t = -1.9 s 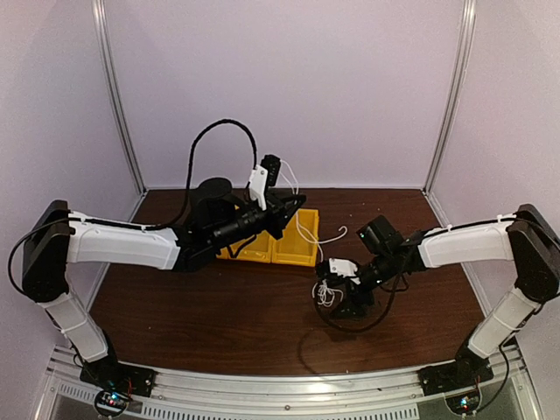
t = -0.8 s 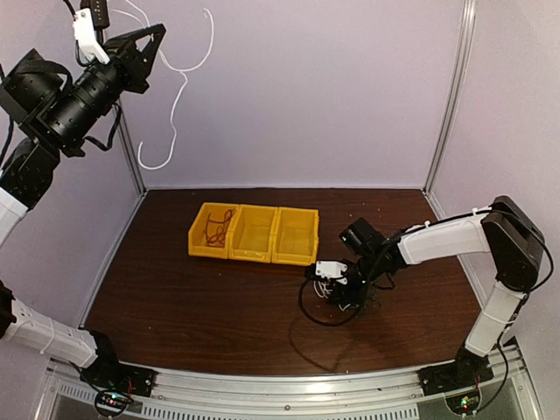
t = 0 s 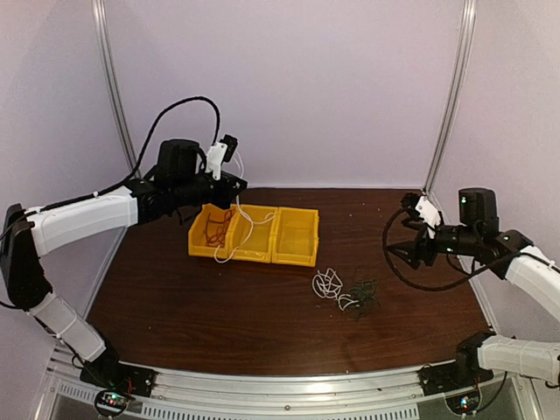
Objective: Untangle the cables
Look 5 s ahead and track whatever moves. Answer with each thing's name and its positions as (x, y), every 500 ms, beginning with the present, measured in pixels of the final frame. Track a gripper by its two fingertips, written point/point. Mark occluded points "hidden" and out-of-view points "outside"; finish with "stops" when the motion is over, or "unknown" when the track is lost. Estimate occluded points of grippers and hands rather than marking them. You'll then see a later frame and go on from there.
long white cable: (245, 219) (255, 221) (254, 224) (245, 230) (250, 229) (254, 232) (254, 235) stops
robot's left gripper: (245, 185)/(246, 185) (254, 186)/(255, 186) (254, 191)/(254, 192) (233, 213)/(234, 213) (239, 202)/(239, 202) (257, 216)/(257, 216) (264, 224)/(264, 224) (256, 242)/(264, 245) (247, 216)/(260, 222) (262, 215)/(273, 222) (259, 268)/(268, 273)
robot's right gripper: (388, 248)/(402, 223) (398, 245)/(414, 223) (400, 246)/(416, 224) (398, 248)/(414, 226) (398, 248)/(414, 226) (400, 247)/(416, 224) (399, 250)/(414, 228) (399, 251)/(414, 228) (399, 251)/(415, 228) (391, 258)/(400, 237) (346, 299)/(346, 276)

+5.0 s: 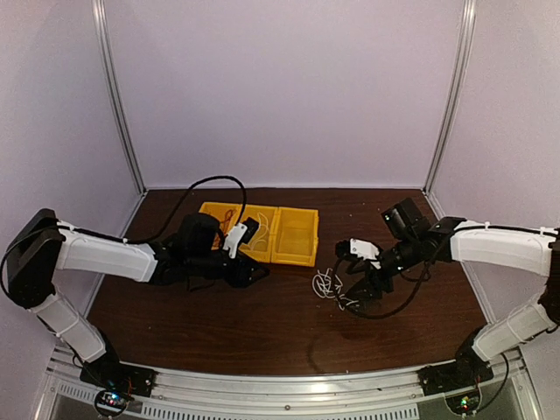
white cable: (334, 291) (332, 291) (325, 286) (324, 283) (320, 274) (318, 272) (319, 272) (322, 274) (320, 254) (311, 248) (246, 104)
white cable: (326, 284) (325, 286) (315, 297) (312, 301) (312, 299) (312, 299) (312, 299) (312, 299) (311, 300) (304, 299) (304, 299)
dark green cable: (363, 295) (361, 295) (360, 292) (356, 292) (350, 294) (345, 295) (345, 296) (345, 296) (344, 296) (334, 295) (332, 293)
dark green cable bundle: (363, 295) (361, 295) (360, 292) (356, 292) (350, 294) (345, 295) (345, 296) (345, 296) (344, 296) (334, 295) (332, 293)
robot's left gripper: (260, 266)/(269, 272) (257, 260)/(265, 265) (271, 265)/(280, 275) (315, 276)/(322, 292) (317, 278)/(324, 292) (299, 263)/(310, 279) (292, 243)/(312, 270) (322, 263)/(325, 267) (317, 240)/(317, 240) (305, 230)/(306, 231) (233, 94)/(233, 94)
robot's right gripper: (347, 296)/(348, 273) (335, 306)/(336, 292) (335, 292)/(335, 292) (336, 275)/(336, 275) (340, 249)/(340, 249) (339, 249)/(339, 249) (337, 250)/(337, 250) (336, 251)/(336, 251) (342, 303)/(344, 277) (328, 284)/(328, 284) (338, 282)/(338, 282)

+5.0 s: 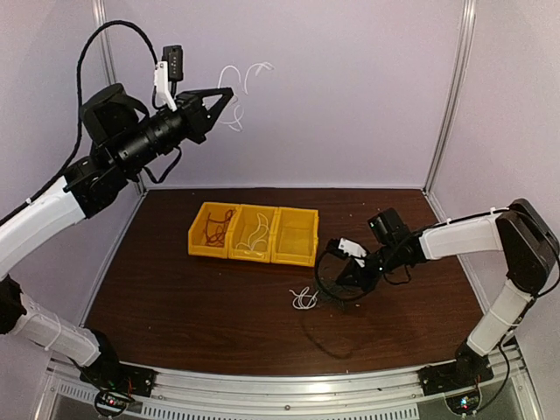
white cable: (241, 93) (262, 175) (254, 199) (255, 221) (255, 231) stops
white cable: (304, 299) (304, 299) (304, 299) (304, 299) (304, 299) (304, 299) (304, 299) (304, 299) (304, 299) (304, 298) (273, 220)
robot's left gripper: (231, 93)/(232, 93) (257, 172)/(257, 172) (250, 196)/(251, 196) (253, 222)/(253, 222) (256, 224)/(267, 224) (246, 197)/(263, 199) (275, 260)/(287, 268) (281, 292)/(291, 295) (294, 291)/(297, 291) (296, 285)/(296, 285) (252, 178)/(252, 178)
robot's right gripper: (338, 282)/(338, 282) (348, 263)/(353, 243) (378, 264)/(391, 237) (380, 260)/(394, 233) (381, 260)/(395, 233) (379, 266)/(390, 240) (348, 286)/(351, 261) (335, 296)/(338, 274) (334, 295)/(337, 274) (335, 293)/(337, 283) (339, 289)/(339, 289)

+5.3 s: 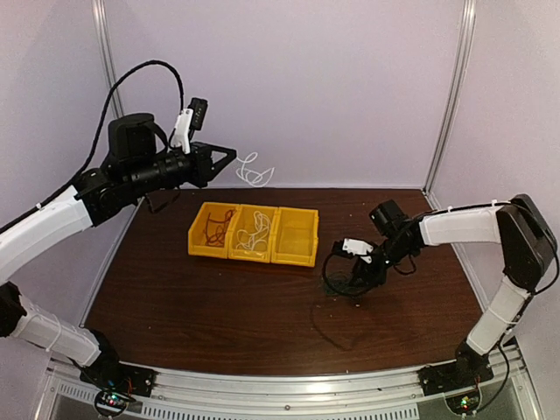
white cable: (254, 171) (268, 198) (277, 210) (283, 213) (284, 221) (273, 210) (257, 208) (248, 224) (252, 227) (255, 230) (256, 234)
robot's left gripper: (235, 154)/(235, 154) (248, 194)/(248, 194) (262, 194)/(262, 194) (267, 193)/(267, 193) (252, 182)/(252, 183) (203, 155)/(203, 155) (231, 176)/(232, 176) (236, 153)/(236, 153) (240, 176)/(240, 176) (248, 210)/(248, 210) (246, 224)/(257, 226)
robot's right gripper: (351, 285)/(354, 273) (339, 226)/(343, 205) (297, 220)/(301, 209) (291, 214)/(291, 211) (300, 228)/(300, 228) (326, 222)/(326, 222) (323, 206)/(325, 202) (353, 239)/(355, 229) (367, 252)/(372, 238) (367, 253)/(373, 238) (366, 259)/(371, 244)

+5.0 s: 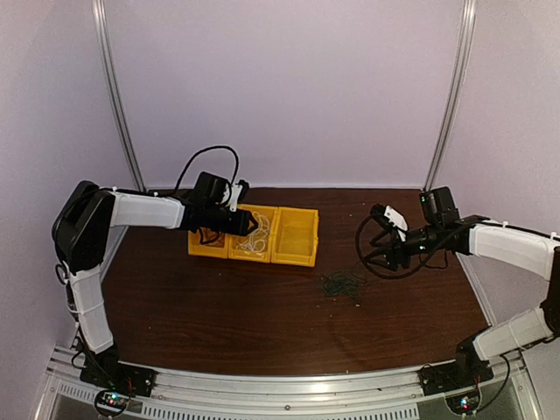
dark green cable: (341, 284) (341, 284) (341, 284) (341, 284) (339, 283) (335, 280) (332, 283) (335, 287) (335, 289) (328, 288) (319, 277)
dark green cable bundle: (341, 284) (341, 284) (341, 284) (341, 284) (339, 281) (336, 276) (339, 269) (351, 257) (356, 253) (354, 250) (347, 252)
robot's left gripper: (246, 224)/(257, 226) (227, 194)/(245, 196) (234, 212)/(251, 217) (237, 218)/(252, 222) (300, 227)/(314, 241) (350, 216)/(363, 230) (360, 250)/(360, 250) (354, 263)/(356, 266) (345, 276)/(351, 284) (339, 281)/(342, 285) (326, 241)/(332, 249)
robot's right gripper: (366, 259)/(371, 244) (363, 260)/(372, 249) (363, 262)/(369, 256) (365, 261)/(365, 261) (367, 213)/(367, 213) (366, 216)/(366, 216) (386, 152)/(386, 152) (415, 81)/(415, 81) (439, 55)/(439, 55) (475, 30)/(475, 30) (435, 140)/(435, 140)

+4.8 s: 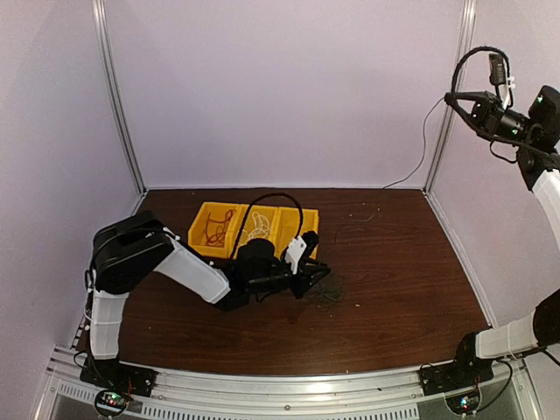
dark green cable: (324, 287) (322, 265) (339, 250) (348, 231) (345, 215) (331, 184) (310, 141) (301, 173) (294, 198) (293, 227) (296, 236)
dark green cable bundle: (353, 249) (341, 260) (342, 268) (350, 253) (348, 241) (345, 255) (346, 286) stops
robot's left gripper: (326, 266)/(329, 271) (333, 244)/(336, 248) (349, 217)/(350, 218) (356, 197)/(356, 197) (360, 176)/(360, 176) (354, 135)/(354, 135) (322, 77)/(322, 77) (312, 127)/(312, 127) (305, 154)/(305, 154) (310, 201)/(310, 201) (306, 223)/(307, 223)
robot's right gripper: (446, 95)/(446, 95) (436, 162)/(436, 162) (422, 226)/(428, 214) (374, 251)/(376, 234) (344, 231)/(346, 219) (339, 253)/(339, 250) (354, 260)/(356, 256) (372, 248)/(376, 234) (382, 255)/(389, 239) stops

